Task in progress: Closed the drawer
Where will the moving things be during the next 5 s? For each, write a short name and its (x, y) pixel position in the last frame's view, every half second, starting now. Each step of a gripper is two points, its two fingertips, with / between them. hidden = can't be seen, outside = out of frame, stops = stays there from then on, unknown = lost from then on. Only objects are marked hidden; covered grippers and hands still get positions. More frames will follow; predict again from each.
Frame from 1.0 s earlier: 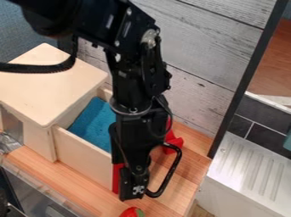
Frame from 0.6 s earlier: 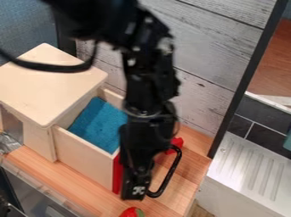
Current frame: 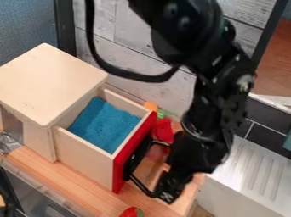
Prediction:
wooden drawer with red front: (114, 140) (114, 140) (114, 140) (114, 140) (114, 140) (106, 137) (88, 130) (74, 122) (58, 113) stops
black robot gripper: (157, 197)/(173, 161) (177, 215)/(191, 176) (185, 214)/(197, 177) (179, 214)/(190, 178) (169, 208)/(180, 173) (155, 212)/(167, 178) (137, 202)/(149, 169) (122, 189)/(135, 158) (102, 182)/(115, 151) (101, 184)/(115, 153) (117, 186)/(132, 153)

